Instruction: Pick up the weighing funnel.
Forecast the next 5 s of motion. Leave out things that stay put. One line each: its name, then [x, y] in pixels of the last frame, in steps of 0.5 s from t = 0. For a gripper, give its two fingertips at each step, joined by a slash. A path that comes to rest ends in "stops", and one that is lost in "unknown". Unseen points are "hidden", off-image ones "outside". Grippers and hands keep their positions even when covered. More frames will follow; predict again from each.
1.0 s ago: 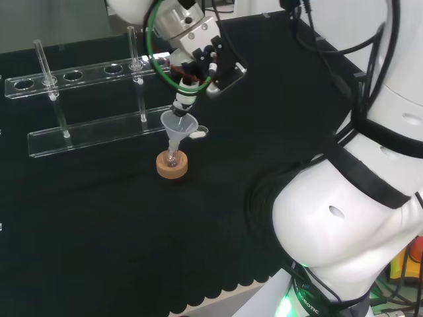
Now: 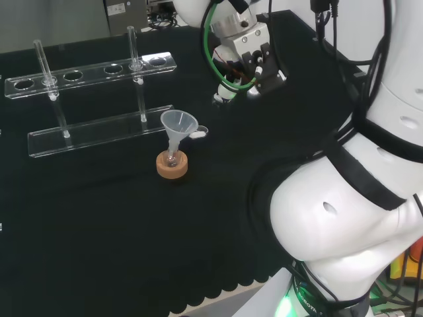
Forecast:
robot gripper: [219, 105]/[212, 81] [222, 113]/[215, 89] [215, 122]/[209, 98] [207, 129]/[201, 106] [203, 133]/[198, 110] [200, 136]/[194, 114] [198, 139]/[193, 116] [197, 140]/[192, 118] stops

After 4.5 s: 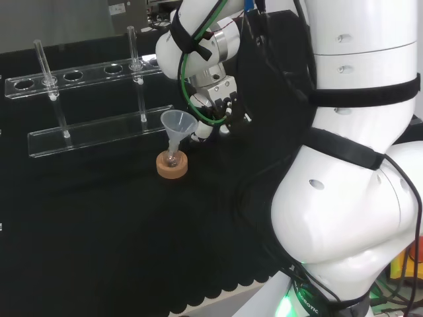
small clear glass weighing funnel with white powder: [195, 133] [195, 133] [195, 133] [195, 133] [195, 133] [195, 133] [194, 134] [200, 127] [206, 121] [215, 110] [221, 104]
robot gripper: [196, 141]/[191, 120] [196, 142]/[191, 121] [195, 143]/[191, 122] [195, 143]/[190, 122] [195, 143]/[190, 122] [195, 143]/[191, 123] [197, 143]/[193, 127] [204, 136]/[200, 122] [211, 129]/[208, 116] [222, 118]/[219, 106] [229, 112]/[225, 99]

